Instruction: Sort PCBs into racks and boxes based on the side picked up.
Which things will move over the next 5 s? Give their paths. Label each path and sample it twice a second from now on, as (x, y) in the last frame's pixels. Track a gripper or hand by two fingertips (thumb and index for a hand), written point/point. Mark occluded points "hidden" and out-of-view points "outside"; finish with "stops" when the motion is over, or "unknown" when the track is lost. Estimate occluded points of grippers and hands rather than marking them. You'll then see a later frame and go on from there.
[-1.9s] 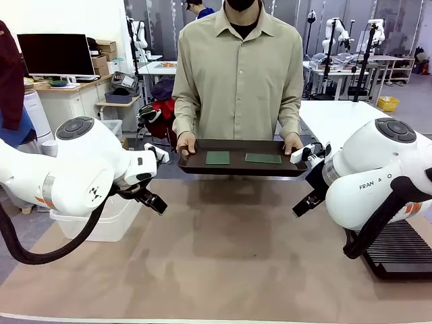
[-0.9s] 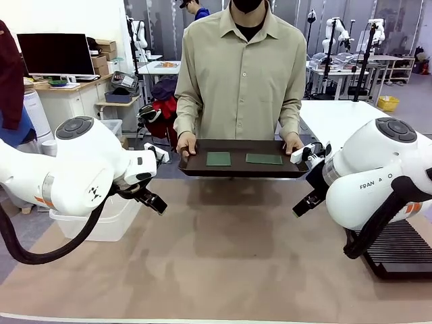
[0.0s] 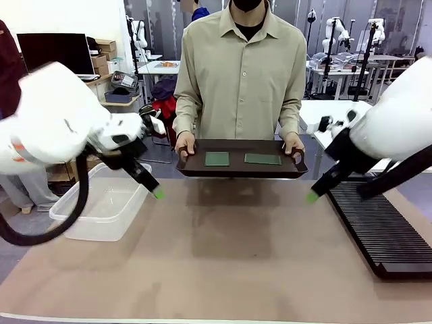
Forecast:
square green PCB: (217, 159) (216, 157) (215, 157) (215, 157) (215, 157) (215, 157) (215, 157) (215, 157) (215, 158) (212, 155) (212, 151)
hand on the left: (191, 153)/(184, 157) (190, 152)/(183, 155) (189, 151)/(182, 155) (189, 152)/(182, 155) (189, 152)/(182, 155) (190, 152)/(182, 155) (189, 151)/(182, 155) (189, 151)/(182, 155) (189, 152)/(182, 156) (215, 148)/(189, 153) (220, 148)/(198, 148)
robot's left gripper: (162, 198)/(148, 184) (142, 160)/(132, 145) (137, 153)/(127, 138) (134, 150)/(124, 135) (129, 122)/(118, 107) (127, 95)/(115, 79) (125, 87)/(113, 71) stops
robot's right gripper: (327, 188)/(310, 200) (362, 141)/(348, 151) (370, 129)/(356, 140) (369, 129)/(355, 140) (376, 108)/(361, 119) (388, 73)/(371, 83) (387, 68)/(369, 75) stops

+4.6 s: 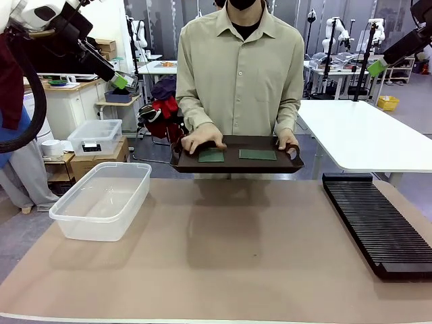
square green PCB: (211, 155) (213, 150) (211, 118) (196, 104) (173, 113) (173, 114) (176, 119) stops
hand on the left: (223, 146)/(192, 153) (219, 148)/(200, 146) (208, 114)/(205, 120) (193, 99)/(190, 107) (176, 108)/(161, 112) (174, 110)/(161, 112) (181, 112)/(167, 110) stops
hand on the right: (281, 148)/(291, 155) (281, 148)/(290, 154) (283, 147)/(292, 152) (282, 146)/(291, 151) (278, 146)/(287, 152) (279, 146)/(288, 152) (285, 148)/(293, 154) (287, 150)/(296, 156) stops
robot's left gripper: (125, 87)/(113, 71) (125, 87)/(113, 71) (125, 87)/(113, 71) (125, 87)/(113, 71) (125, 87)/(113, 71) (125, 87)/(113, 71) (125, 87)/(113, 71) (125, 87)/(113, 71) (127, 104)/(113, 105) (141, 97)/(128, 109) (145, 98)/(129, 112)

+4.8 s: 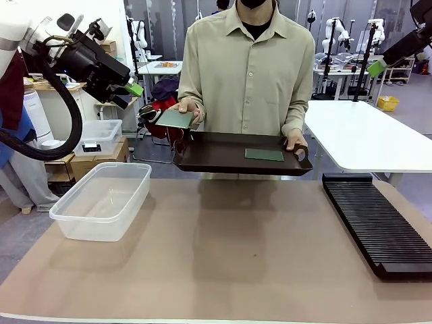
square green PCB: (175, 119) (174, 119) (174, 118) (173, 117) (172, 115) (173, 110) (173, 104) stops
hand on the left: (182, 111)/(167, 111) (182, 111)/(167, 111) (182, 111)/(167, 110) (181, 110)/(167, 109) (180, 109)/(167, 108) (181, 104)/(168, 104) (181, 97)/(171, 98) stops
robot's left gripper: (142, 96)/(128, 107) (154, 112)/(136, 131) (161, 93)/(152, 121) (166, 93)/(162, 122) (173, 100)/(171, 115) (171, 106)/(171, 109) stops

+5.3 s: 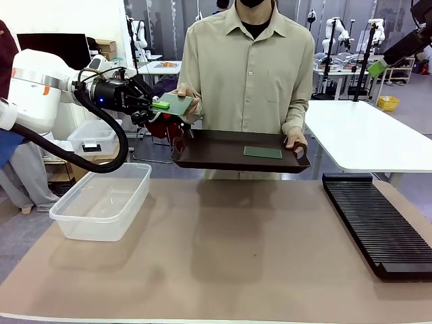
dark brown tray: (240, 151) (239, 150) (238, 148) (240, 147) (243, 147) (246, 146) (248, 145) stops
square green PCB: (172, 104) (172, 104) (172, 104) (163, 111) (147, 122) (132, 133) (121, 154) (114, 172) (114, 176) (114, 191) (115, 198)
long green PCB: (263, 153) (261, 151) (260, 149) (262, 148) (266, 148) (269, 147) stops
hand on the left: (180, 96)/(171, 95) (181, 114)/(173, 116) (181, 131)/(175, 137) (184, 139)/(178, 145) (188, 139)/(181, 144) (192, 139)/(185, 144) (193, 138)/(186, 143) stops
hand on the right: (288, 147)/(298, 153) (287, 145)/(297, 151) (286, 143)/(296, 150) (287, 142)/(298, 149) (289, 141)/(301, 148) (292, 141)/(304, 147) stops
robot's left gripper: (169, 109)/(169, 110) (169, 109)/(169, 110) (169, 109)/(169, 110) (169, 109)/(169, 110) (167, 114)/(167, 115) (131, 137)/(131, 137) (109, 165)/(108, 166) (111, 178)/(110, 178) (111, 181)/(111, 181) (110, 196)/(109, 196) (111, 205)/(111, 206)

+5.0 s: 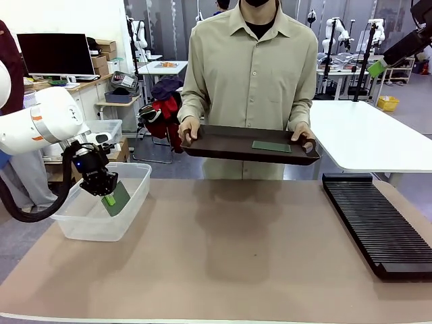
square green PCB: (115, 198) (116, 204) (116, 210) (117, 214) stops
robot's left gripper: (111, 205)/(111, 206) (115, 212)/(111, 213) (116, 206)/(102, 208) (112, 199)/(91, 200) (112, 189)/(89, 189) (113, 187)/(90, 187) (113, 188)/(90, 187) (113, 188)/(90, 187) (111, 172)/(91, 168) (111, 133)/(99, 128) (115, 108)/(110, 101)

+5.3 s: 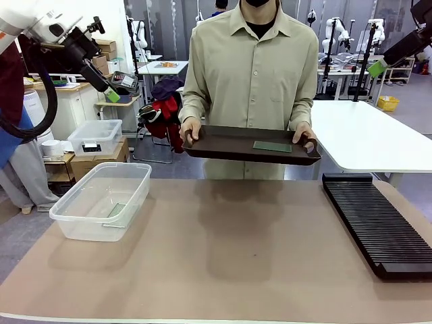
dark brown tray: (251, 145) (251, 146) (250, 146) (251, 143) (251, 141) (249, 142) (245, 144) (240, 146) (234, 147) (230, 152) (227, 155)
long green PCB: (272, 146) (272, 147) (272, 147) (272, 144) (272, 141) (270, 140) (274, 131) (303, 113) (333, 95) (326, 98) (321, 100)
hand on the left: (195, 138)/(189, 143) (195, 139)/(189, 143) (195, 140)/(189, 144) (195, 138)/(189, 142) (195, 137)/(189, 140) (194, 137)/(188, 141) (193, 137)/(187, 142) (189, 137)/(182, 142) (185, 138)/(178, 142) (181, 144)/(174, 147) (178, 147)/(171, 150)
hand on the right: (294, 142)/(308, 146) (294, 142)/(307, 147) (294, 142)/(307, 147) (289, 132)/(304, 135) (283, 126)/(295, 128) (281, 134)/(276, 141) (285, 124)/(280, 131) (306, 107)/(314, 120) (327, 90)/(348, 109) (330, 94)/(336, 108) (333, 96)/(328, 107)
robot's left gripper: (117, 101)/(116, 93) (128, 97)/(130, 88) stops

